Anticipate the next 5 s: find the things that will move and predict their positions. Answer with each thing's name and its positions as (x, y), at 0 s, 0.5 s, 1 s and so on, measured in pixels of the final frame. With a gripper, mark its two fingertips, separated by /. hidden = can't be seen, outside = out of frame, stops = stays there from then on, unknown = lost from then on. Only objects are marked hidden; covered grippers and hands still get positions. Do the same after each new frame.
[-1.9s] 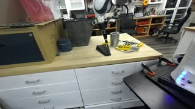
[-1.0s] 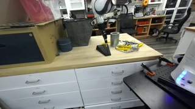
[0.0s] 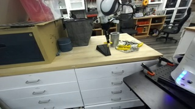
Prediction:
yellow T-handle hex key: (108, 44) (108, 44) (108, 43) (107, 41) (107, 40) (108, 42) stops
gripper: (108, 42)/(108, 43) (109, 42)/(109, 42) (108, 42)/(108, 42) (106, 39)/(106, 40) (107, 38)/(107, 39) (108, 40)/(108, 41) stops

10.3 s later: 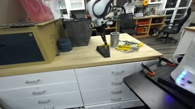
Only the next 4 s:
gripper: (106, 44)/(106, 45) (105, 43)/(105, 45) (103, 41)/(104, 44) (107, 36)/(108, 37) (112, 30)/(111, 30) (114, 26)/(109, 26) (116, 24)/(107, 25) (114, 21)/(105, 22) (115, 22)/(106, 23)

